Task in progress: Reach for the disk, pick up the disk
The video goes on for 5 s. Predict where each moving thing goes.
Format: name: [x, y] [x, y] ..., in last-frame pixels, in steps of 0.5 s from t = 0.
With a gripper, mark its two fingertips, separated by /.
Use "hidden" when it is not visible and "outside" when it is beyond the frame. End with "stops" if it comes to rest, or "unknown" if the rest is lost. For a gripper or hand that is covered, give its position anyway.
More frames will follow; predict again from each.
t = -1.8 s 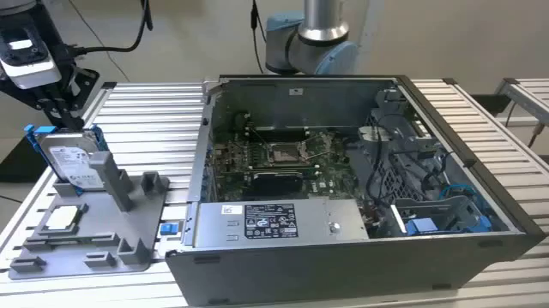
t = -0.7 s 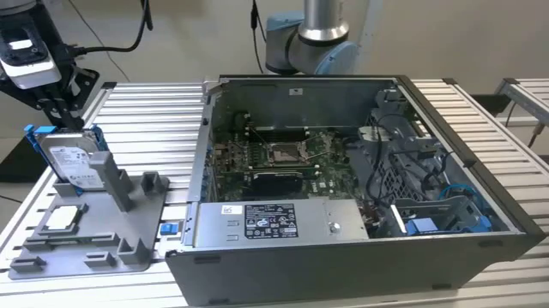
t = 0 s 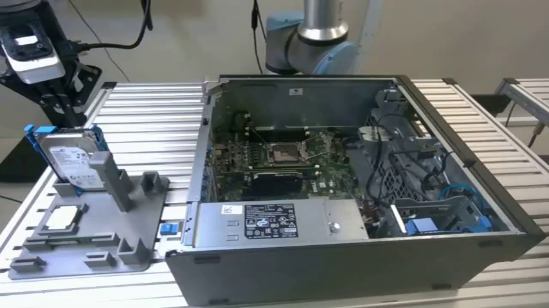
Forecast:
gripper: [81, 124]/[81, 124] [80, 119]/[80, 119] [70, 117]/[70, 117] [57, 117]/[57, 117] [50, 118]/[50, 118] [46, 118]/[46, 118] [42, 119]/[42, 119] stops

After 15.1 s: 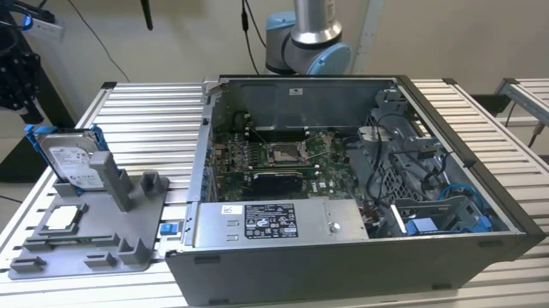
gripper: [38, 122]/[38, 122] [41, 122]/[41, 122] [44, 123]/[44, 123] [54, 102]/[24, 134] [54, 103]/[25, 135] [57, 107]/[28, 139] [59, 111]/[33, 143] [61, 115]/[37, 146] [64, 118]/[41, 150] [66, 122]/[44, 153] [68, 125]/[47, 157]

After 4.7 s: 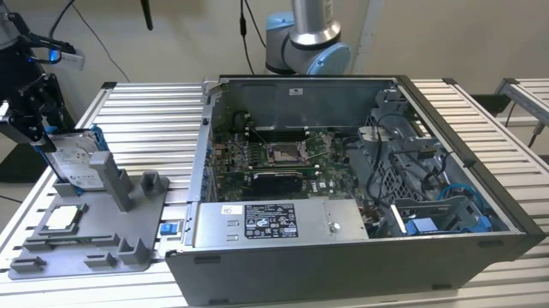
gripper: [67, 123]/[45, 155] [69, 127]/[48, 158] [72, 130]/[52, 162] [74, 133]/[54, 165] [74, 133]/[54, 165] [69, 151]/[66, 155] stops

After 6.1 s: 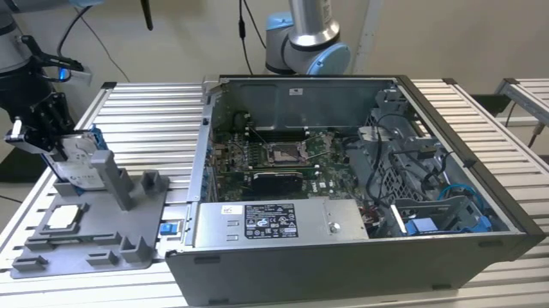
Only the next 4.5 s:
hard disk in blue caddy: [74, 159] [74, 159] [74, 159] [73, 157] [71, 153] [69, 149] [67, 146] [65, 142] [64, 139] [63, 138]
gripper: [67, 155]/[67, 155] [67, 155]/[67, 155] [67, 154]/[67, 154] [66, 153]/[66, 153] [63, 149]/[63, 149] [61, 145]/[61, 145] [58, 141]/[58, 141] [56, 137]/[56, 137] [53, 134]/[53, 134] [51, 131]/[51, 131]

